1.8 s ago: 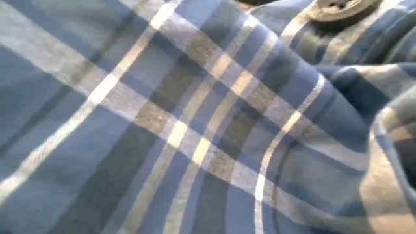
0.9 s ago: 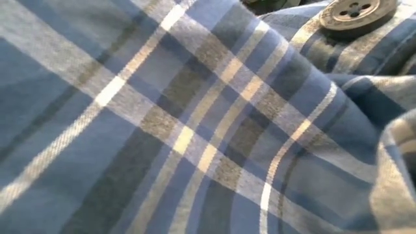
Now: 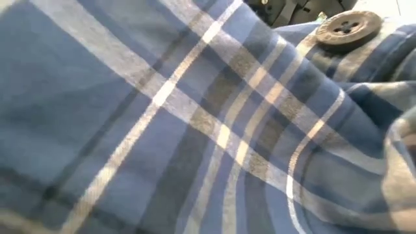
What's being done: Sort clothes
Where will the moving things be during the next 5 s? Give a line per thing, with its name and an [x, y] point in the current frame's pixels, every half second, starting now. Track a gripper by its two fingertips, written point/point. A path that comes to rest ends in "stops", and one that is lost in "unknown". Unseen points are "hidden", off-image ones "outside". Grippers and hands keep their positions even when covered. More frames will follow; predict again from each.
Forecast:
blue plaid shirt: [213, 122] [208, 127] [208, 127] [208, 127] [208, 127] [209, 125] [211, 119] [208, 117] [208, 117] [219, 112] [245, 100]
right gripper: [205, 68]/[218, 78] [192, 68]/[208, 81] [192, 68]/[208, 81] [192, 68]/[209, 81] [192, 68]/[209, 81] [191, 66]/[207, 79] outside outside outside outside outside

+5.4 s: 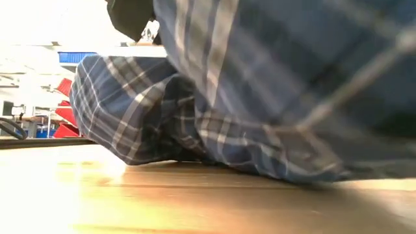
blue plaid shirt: [266, 91] [264, 80] [258, 88] [249, 88] [203, 38] [180, 5] [197, 23] [206, 47] hidden hidden hidden
left gripper: [185, 77]/[194, 75] [210, 49]/[218, 47] [187, 63]/[196, 62] [179, 61]/[188, 60] outside outside outside outside [183, 81]/[191, 79] [181, 99]/[189, 98] [175, 106]/[184, 105]

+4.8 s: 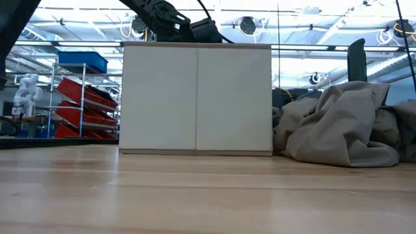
blue plaid shirt: hidden hidden [198, 74] [196, 65] [191, 62] [189, 60] [188, 59] [188, 59] [188, 59] [189, 63] hidden
cream fabric storage box: [196, 99] [190, 98] [180, 97] [180, 96] [176, 96] stops
left gripper: [179, 107]/[187, 106] [170, 104]/[179, 103] [165, 75]/[177, 74] [167, 58]/[179, 55] [161, 57]/[171, 54] [156, 52]/[166, 49] [153, 47]/[162, 45] [153, 47]/[162, 45] [157, 37]/[166, 33] [162, 32]/[167, 28] [165, 28]/[167, 24]
right gripper: outside outside outside outside outside outside outside outside [190, 25]/[195, 29] [194, 38]/[199, 42] [197, 63]/[203, 67]

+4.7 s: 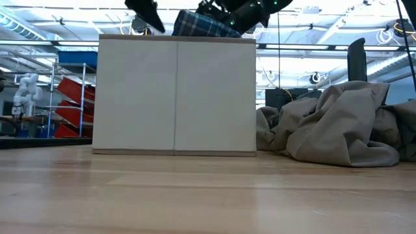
blue plaid shirt: [190, 65] hidden hidden [174, 81] [174, 81] hidden hidden hidden hidden [142, 91] [140, 91]
cream fabric storage box: [176, 96] [176, 98] [172, 98] [166, 97] [166, 97] [160, 101] [148, 102] [139, 101] [137, 101] [134, 101] [131, 101]
left gripper: [163, 33]/[165, 29] [166, 25]/[168, 22] [168, 21]/[170, 18] [167, 25]/[178, 23] [165, 34]/[196, 35] [165, 54]/[178, 52] [148, 64]/[155, 61] outside outside outside outside
right gripper: [197, 47]/[202, 51] [198, 74]/[203, 77] [200, 77]/[206, 80] [213, 44]/[218, 48] [238, 8]/[240, 14] [249, 12]/[251, 18] [254, 13]/[255, 19] [243, 25]/[245, 35] [225, 45]/[227, 61] [207, 65]/[210, 87] [203, 74]/[215, 102]

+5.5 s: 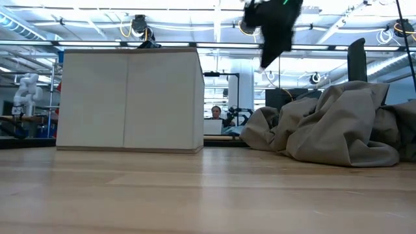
beige jacket: [343, 127] [343, 127] [332, 114] [320, 101] [309, 91] [302, 91] [289, 89] [282, 89] [280, 91] [283, 84] [288, 72]
right gripper: [259, 70]/[263, 69] [357, 14]/[362, 16] outside outside outside outside outside outside outside outside outside

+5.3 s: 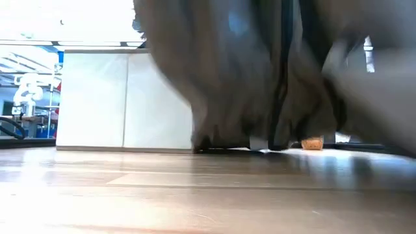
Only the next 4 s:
beige jacket: [291, 65] [293, 60] [295, 54] [296, 54] [295, 55] [294, 55] [292, 63] [276, 83] [250, 94]
left gripper: outside outside outside outside [200, 3]/[198, 0] [213, 0]/[209, 0] outside outside [65, 27]/[70, 21]

